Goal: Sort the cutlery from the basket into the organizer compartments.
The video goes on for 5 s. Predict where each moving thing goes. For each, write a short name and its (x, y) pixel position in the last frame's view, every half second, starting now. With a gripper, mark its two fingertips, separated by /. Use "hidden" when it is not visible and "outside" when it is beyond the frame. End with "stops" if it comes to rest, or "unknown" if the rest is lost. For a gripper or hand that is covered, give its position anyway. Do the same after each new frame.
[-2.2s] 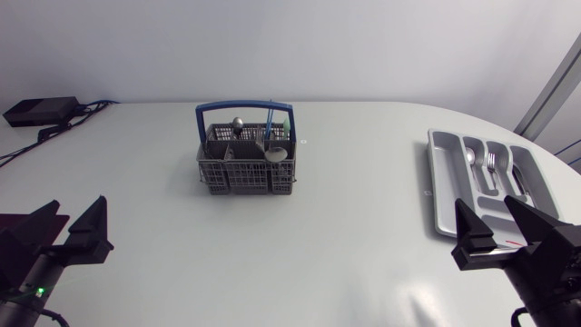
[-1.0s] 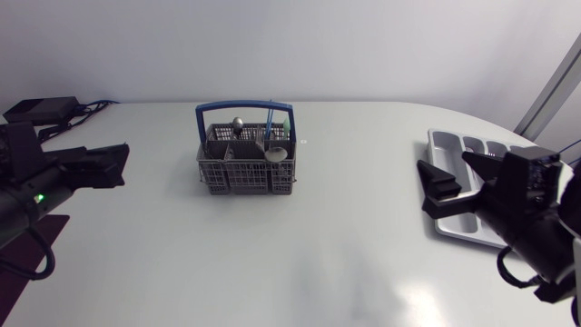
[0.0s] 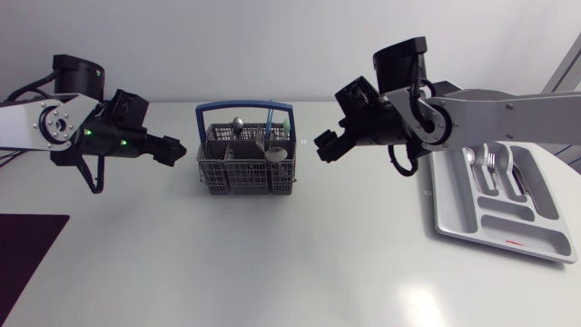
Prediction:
grey cutlery basket with blue handle: (247, 154) (247, 154) (254, 169) (263, 188) (277, 199) (280, 202) (279, 201) (277, 200) (280, 200) stops
large metal spoon: (277, 164) (277, 164) (289, 181) (305, 202) (320, 219) (323, 223) (322, 223) (317, 224) (321, 224) stops
metal fork: (267, 157) (267, 157) (279, 173) (293, 193) (308, 208) (310, 211) (309, 211) (306, 212) (309, 211) stops
robot's left gripper: (159, 148)/(188, 157) (159, 148)/(185, 155) (160, 147)/(186, 154) (157, 143)/(183, 151) (173, 170)/(194, 190) (192, 191)/(211, 215) (205, 200)/(222, 225) (199, 197)/(217, 220) (209, 198)/(225, 224) (188, 165)/(208, 197) (271, 179)/(285, 234)
robot's right gripper: (314, 144)/(341, 126) (291, 138)/(311, 124) (283, 132)/(288, 129) (306, 160)/(310, 157) (328, 180)/(348, 162) (372, 194)/(383, 185) (339, 223)/(344, 217) (340, 218)/(350, 208) (361, 222)/(384, 191) (358, 248)/(378, 205) (370, 263)/(390, 218)

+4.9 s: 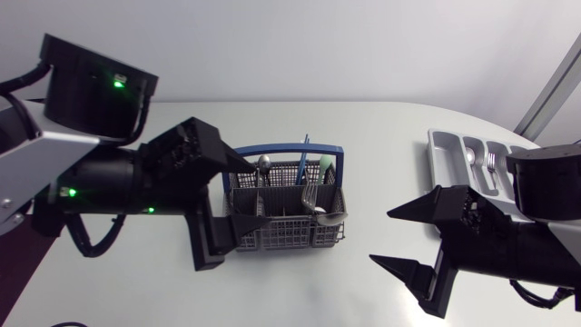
large metal spoon: (325, 223) (325, 223) (325, 223) (324, 220) (320, 200) (300, 161) (300, 150) (318, 168) (323, 175) (323, 178) (366, 172)
robot's left gripper: (253, 177)/(268, 231) (313, 193)/(324, 248) (328, 209)/(336, 249) (329, 215)/(333, 232) (331, 216)/(332, 217) (315, 168)/(315, 168) (301, 144)/(302, 145) (323, 168)/(323, 169) (327, 172)/(327, 172) (326, 172)/(326, 172) (297, 109)/(304, 123)
robot's right gripper: (368, 261)/(388, 216) (377, 268)/(397, 223) (381, 271)/(402, 226) (381, 272)/(401, 227) (381, 272)/(401, 227) (381, 266)/(402, 221) (381, 256)/(403, 206) (341, 235)/(355, 184) (319, 212)/(326, 183) (313, 209)/(315, 200) (322, 218)/(322, 217)

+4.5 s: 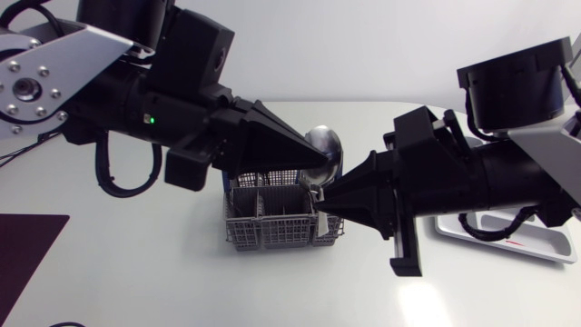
large metal spoon: (323, 178) (366, 172) (405, 165) (438, 157) (471, 150) (488, 148) (482, 156) (475, 163) stops
robot's left gripper: (326, 172)/(326, 172) (297, 109)/(304, 123) (259, 88)/(285, 110) (261, 123)/(288, 156) (265, 133)/(293, 171) (268, 137)/(296, 177) (272, 139)/(300, 180) (273, 139)/(300, 181) (271, 157)/(295, 201) (279, 174)/(300, 215) (296, 189)/(314, 226)
robot's right gripper: (313, 209)/(315, 200) (322, 218)/(322, 217) (428, 170)/(428, 170) (478, 158)/(478, 158) (486, 148)/(486, 148) (485, 160)/(485, 160) (471, 172)/(474, 173) (466, 149)/(492, 153) (439, 152)/(465, 142) (393, 201)/(413, 176) (384, 222)/(402, 193)

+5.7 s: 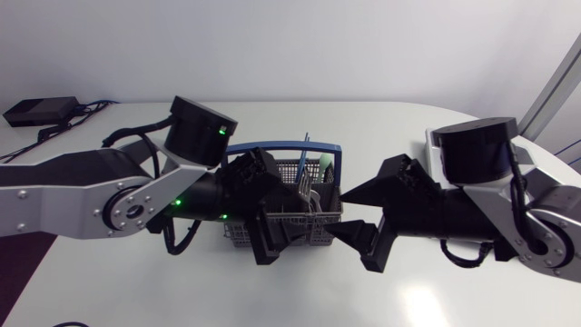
grey cutlery basket with blue handle: (281, 199) (281, 198) (281, 198) (284, 206) (288, 214) (291, 218) (294, 221) (297, 222) stops
metal fork: (310, 203) (309, 203) (309, 204) (309, 207) (309, 210) (308, 213) (310, 219) (339, 204) (407, 165) (480, 156) (504, 162)
robot's left gripper: (291, 199)/(308, 241) (267, 195)/(283, 242) (258, 195)/(273, 242) (258, 194)/(274, 240) (263, 197)/(279, 241) (277, 206)/(292, 251) (276, 207)/(292, 251) (275, 203)/(292, 248) (272, 201)/(290, 245) (270, 195)/(289, 241) (263, 191)/(282, 239)
robot's right gripper: (322, 230)/(340, 200) (304, 216)/(320, 193) (301, 207)/(306, 201) (305, 197)/(305, 197) (307, 202)/(307, 202) (305, 215)/(305, 215) (312, 224)/(312, 224) (324, 219)/(324, 219) (408, 146)/(408, 146) (474, 150)/(474, 150) (511, 145)/(511, 145)

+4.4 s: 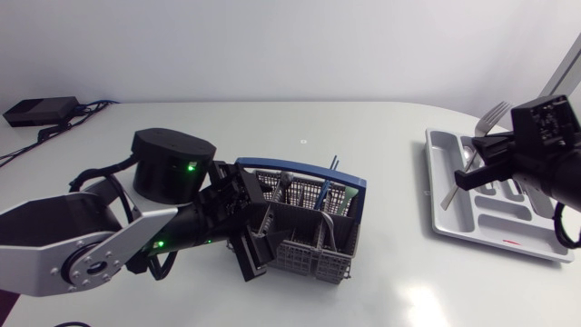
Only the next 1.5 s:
metal fork: (475, 154) (500, 160) (521, 163) (531, 150)
robot's left gripper: (271, 196)/(289, 241) (264, 191)/(283, 239) stops
robot's right gripper: (472, 142)/(472, 142) (504, 143)/(504, 143) (527, 150)/(527, 150) (533, 140)/(533, 140)

